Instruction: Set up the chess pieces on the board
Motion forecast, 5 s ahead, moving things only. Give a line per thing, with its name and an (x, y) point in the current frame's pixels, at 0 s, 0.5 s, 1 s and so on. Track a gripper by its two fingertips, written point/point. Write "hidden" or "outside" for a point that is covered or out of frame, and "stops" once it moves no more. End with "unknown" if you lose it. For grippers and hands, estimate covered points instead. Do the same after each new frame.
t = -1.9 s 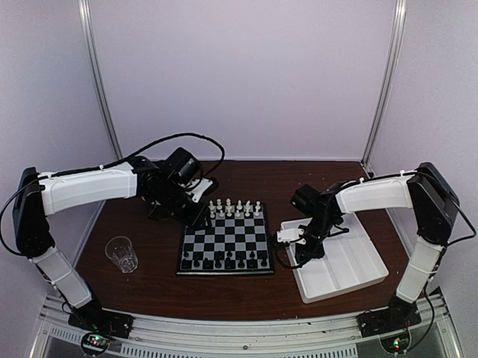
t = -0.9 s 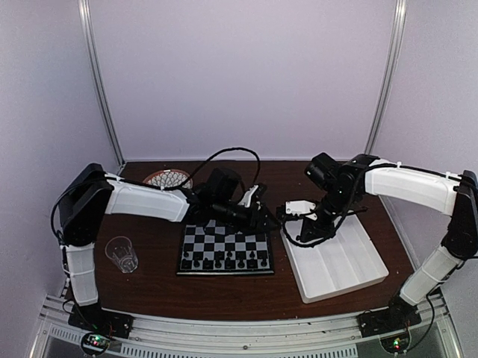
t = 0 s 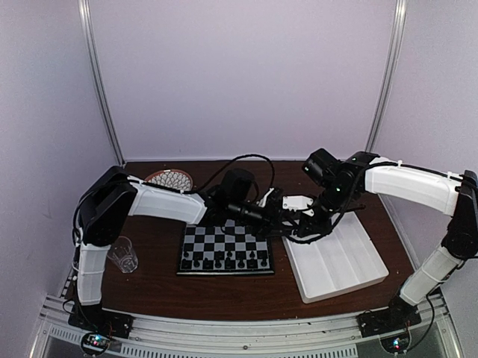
black chess pawn: hidden hidden hidden hidden (302, 225) (299, 213) (299, 207) (298, 203) (298, 200) stops
robot's left gripper: (292, 233)/(297, 228) (296, 232)/(300, 227) (300, 229)/(302, 225) (302, 224)/(303, 221) (298, 225)/(299, 222) (298, 211)/(299, 209) (296, 205)/(297, 202) (296, 202)/(296, 199) stops
robot's right gripper: (299, 236)/(299, 233) (300, 235)/(301, 231) (303, 231)/(303, 228) (304, 227)/(305, 222) (314, 212)/(317, 202) (306, 204)/(308, 205) (303, 200)/(303, 205) (302, 199)/(301, 205) (302, 197)/(301, 201) stops

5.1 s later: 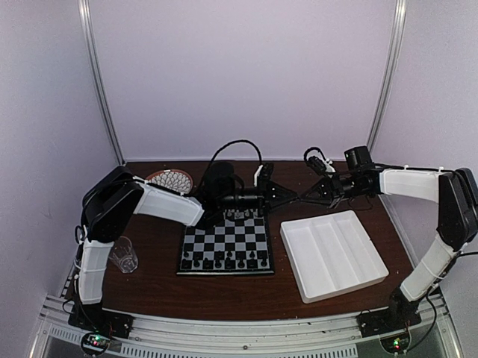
black chess pawn: (298, 199) (300, 196) hidden hidden hidden (208, 254) stops
robot's left gripper: (295, 198)/(296, 195) (263, 198)/(269, 192) (187, 212)/(202, 214) (147, 210)/(165, 211) (140, 214)/(158, 215) (141, 215)/(159, 217) (140, 216)/(159, 218) (141, 218)/(159, 220) (135, 210)/(160, 215) (132, 193)/(161, 201) (135, 179)/(164, 190)
robot's right gripper: (301, 198)/(301, 199) (302, 195)/(303, 195) (270, 222)/(270, 221) (221, 235)/(221, 233) (213, 247)/(213, 245) (212, 251)/(212, 249) (211, 254)/(211, 250) (209, 254)/(209, 247) (219, 218)/(220, 204) (287, 191)/(298, 169) (340, 187)/(362, 174)

